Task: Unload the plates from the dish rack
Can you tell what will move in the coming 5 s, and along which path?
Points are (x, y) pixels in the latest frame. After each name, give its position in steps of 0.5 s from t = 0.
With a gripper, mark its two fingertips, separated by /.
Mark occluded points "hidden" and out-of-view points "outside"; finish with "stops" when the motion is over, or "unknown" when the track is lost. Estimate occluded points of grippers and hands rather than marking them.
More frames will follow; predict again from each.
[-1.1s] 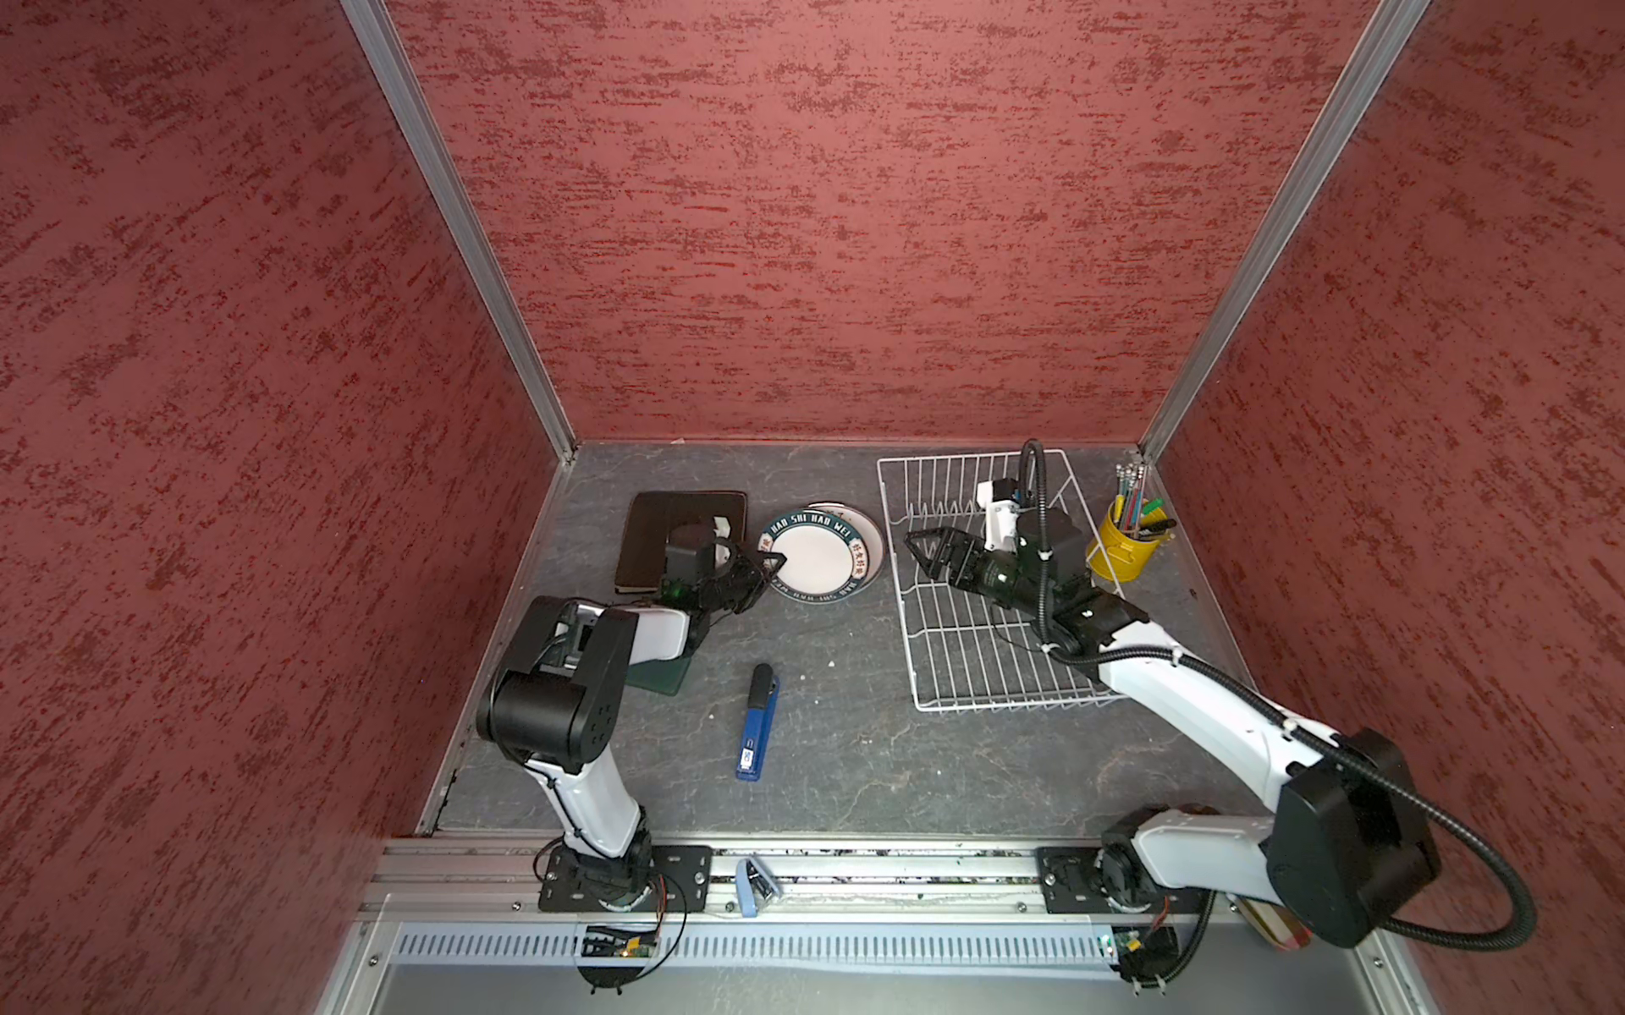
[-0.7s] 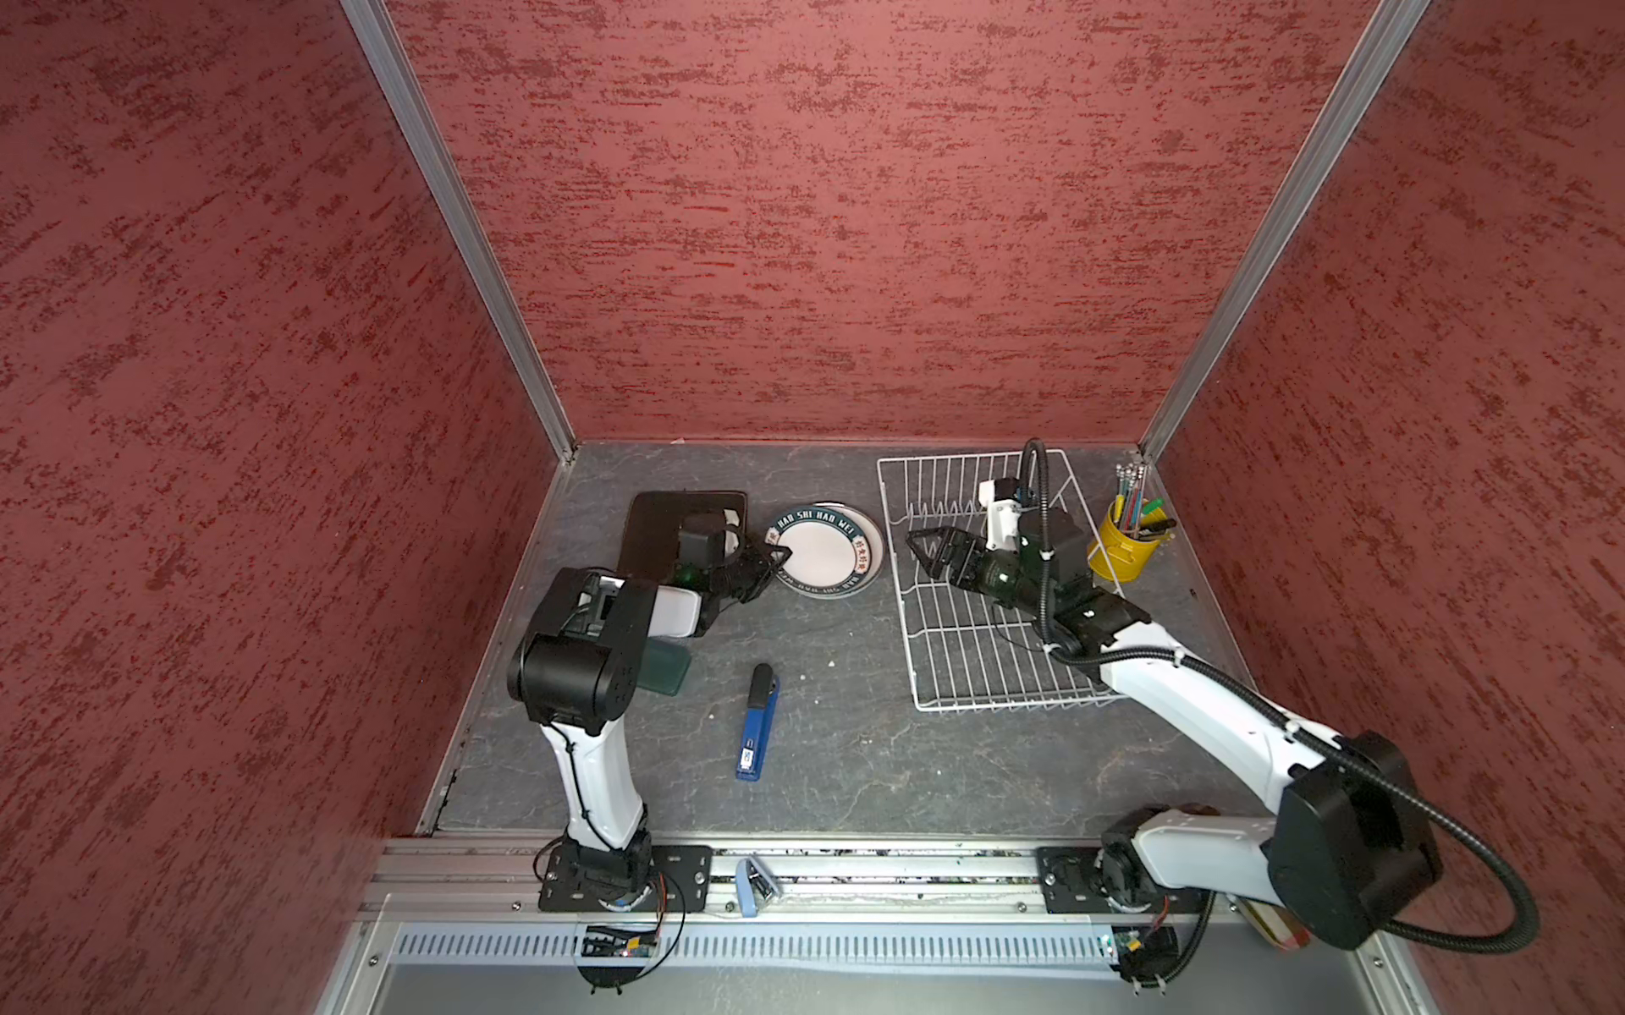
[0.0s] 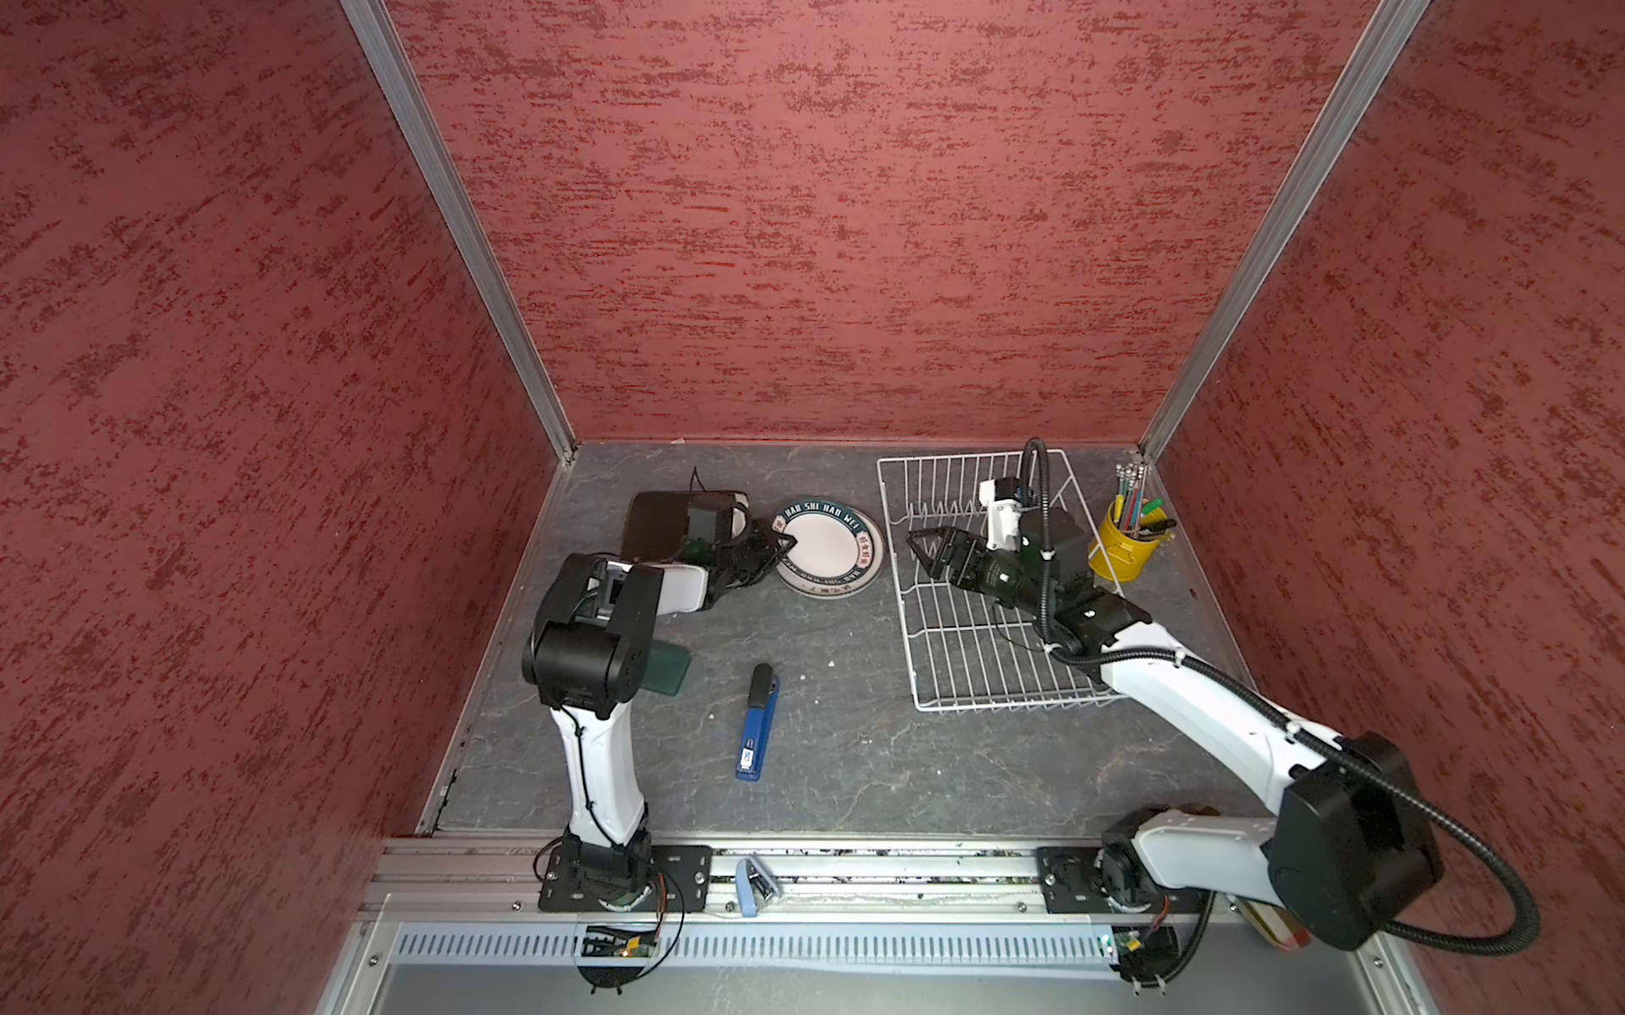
robot's left gripper: (793, 542)/(794, 540) (796, 547)/(798, 544) (792, 553)/(813, 537) (780, 553)/(808, 540) (776, 553)/(808, 543) (752, 540)/(806, 526) (725, 561)/(783, 553) (692, 553)/(755, 552) (667, 550)/(733, 552) (609, 575)/(677, 565) (623, 585)/(688, 579)
robot's right gripper: (909, 537)/(949, 548) (909, 537)/(949, 548) (909, 539)/(949, 551) (909, 541)/(950, 552) (913, 542)/(954, 553) (917, 545)/(960, 556) (965, 550)/(1019, 559) (1060, 568)/(1126, 585) (1084, 565)/(1150, 585) (1078, 561)/(1143, 578) (1069, 556)/(1134, 569)

